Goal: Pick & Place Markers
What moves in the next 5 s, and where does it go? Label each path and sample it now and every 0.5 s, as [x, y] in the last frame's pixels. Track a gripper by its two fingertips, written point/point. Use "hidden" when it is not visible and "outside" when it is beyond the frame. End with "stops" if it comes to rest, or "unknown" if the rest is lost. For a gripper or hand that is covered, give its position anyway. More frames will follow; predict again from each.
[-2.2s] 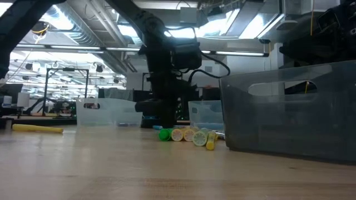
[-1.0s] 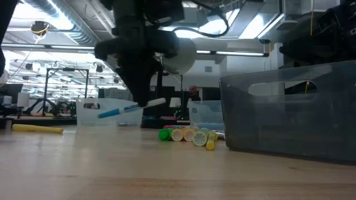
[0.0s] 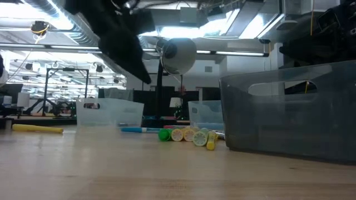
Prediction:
blue and white marker: [149, 131] [152, 130] [154, 130] [154, 130] [156, 119] [161, 92] [142, 73] [132, 60] [132, 59] [132, 57] [129, 66]
robot's left gripper: [150, 84]/[150, 84] [153, 125]/[150, 129] [150, 131]/[150, 131] [148, 138]/[148, 138] [154, 120]/[154, 120] [159, 93]/[160, 93] [143, 71]/[143, 71] [132, 61]/[132, 61] [133, 59]/[133, 59] [133, 57]/[134, 57] [128, 67]/[129, 67]

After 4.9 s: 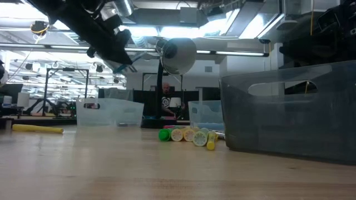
blue and white marker: [130, 62] [122, 79] [121, 104] [122, 124] stops
robot's left gripper: [130, 64]/[131, 64] [123, 81]/[124, 81] [120, 93]/[121, 94] [119, 94]/[124, 94] [141, 74]/[144, 72] [150, 25]/[146, 16] [128, 28]/[123, 19] [67, 77]/[61, 73] [39, 93]/[33, 92] [36, 108]/[30, 109] [31, 118]/[25, 120]

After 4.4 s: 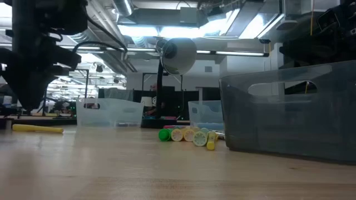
long yellow marker: [37, 129] [37, 129] [37, 129] [37, 129] [37, 129] [44, 129] [68, 119] [159, 73] [208, 16] [212, 6] [218, 1]
robot's left gripper: [35, 108]/[29, 109] [34, 116]/[28, 117] [31, 120]/[24, 122] [53, 115]/[41, 118] [44, 129]/[32, 133] [34, 133]/[33, 133] [78, 119]/[77, 119] [163, 71]/[163, 70] [211, 9]/[211, 8] outside outside
robot's right gripper: [292, 47]/[284, 52] [292, 47]/[284, 52] [292, 47]/[284, 52] [292, 47]/[284, 52] [292, 47]/[284, 52] [292, 47]/[284, 52] [292, 47]/[284, 52] [292, 47]/[284, 52] [292, 46]/[284, 52] [285, 36]/[280, 48] [285, 19]/[275, 30]

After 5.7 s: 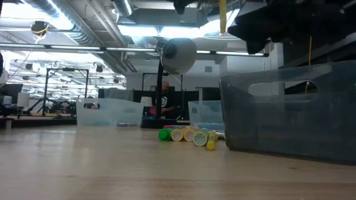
long yellow marker: [222, 0] [222, 0] [222, 0] [223, 0] [233, 4] [258, 8] [273, 24] [285, 44] [291, 137] [303, 141] [304, 141]
robot's left gripper: outside outside outside outside outside [192, 24]/[195, 18] [190, 28]/[193, 21] [190, 28]/[193, 22] [190, 29]/[192, 22] [184, 72]/[189, 65] [174, 110]/[182, 106]
robot's right gripper: [235, 20]/[228, 29] [221, 17]/[216, 26] [222, 2]/[219, 8] [222, 6]/[220, 9] [232, 11]/[230, 13] [261, 16]/[258, 19] [290, 53]/[285, 54] [290, 67]/[283, 67] [292, 64]/[279, 65] stops

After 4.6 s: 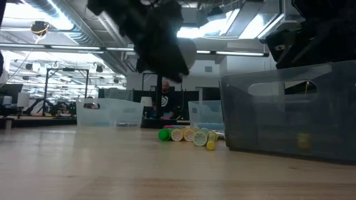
green marker: [166, 134] [166, 134] [166, 134] [161, 133] [154, 132] [152, 116] [162, 76] [195, 0] [203, 0] [206, 1] [208, 6]
orange marker: [191, 134] [191, 134] [191, 134] [194, 134] [199, 134] stops
pale green marker: [201, 137] [201, 137] [201, 137] [204, 137] [208, 137] stops
slim yellow marker: [211, 141] [211, 141] [211, 141] [214, 141] [218, 141] stops
robot's left gripper: [180, 82]/[186, 76] [172, 115]/[181, 113] [167, 125]/[176, 126] [170, 132]/[178, 132] [160, 137]/[167, 139] [159, 137]/[161, 138] [176, 75]/[178, 75] outside outside outside outside
robot's right gripper: [292, 64]/[279, 66] [292, 64]/[279, 66] [292, 64]/[279, 66] [292, 64]/[279, 66] [292, 64]/[278, 66] [291, 61]/[277, 63] [273, 22]/[262, 29] outside/[240, 8] [210, 20]/[207, 26] [201, 6]/[195, 23] [198, 10]/[197, 15]

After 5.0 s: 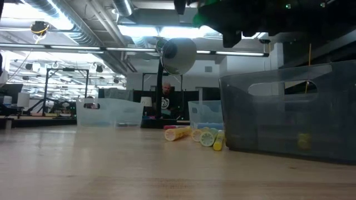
green marker: [208, 6] [208, 19] [215, 18] [222, 15] [228, 11] [236, 17] [241, 23] [246, 28] [244, 30] [236, 37] [229, 53]
robot's left gripper: outside [222, 7]/[227, 1] outside [145, 30]/[144, 26] outside [152, 11]/[151, 8] [151, 21]/[151, 21] stops
robot's right gripper: [198, 10]/[197, 15] [198, 25]/[197, 28] [206, 33]/[206, 35] [216, 28]/[217, 30] [225, 19]/[226, 21] [232, 33]/[234, 35] [241, 43]/[243, 43] [246, 44]/[249, 44] [244, 44]/[247, 44] [237, 50]/[240, 51] [232, 67]/[234, 68]

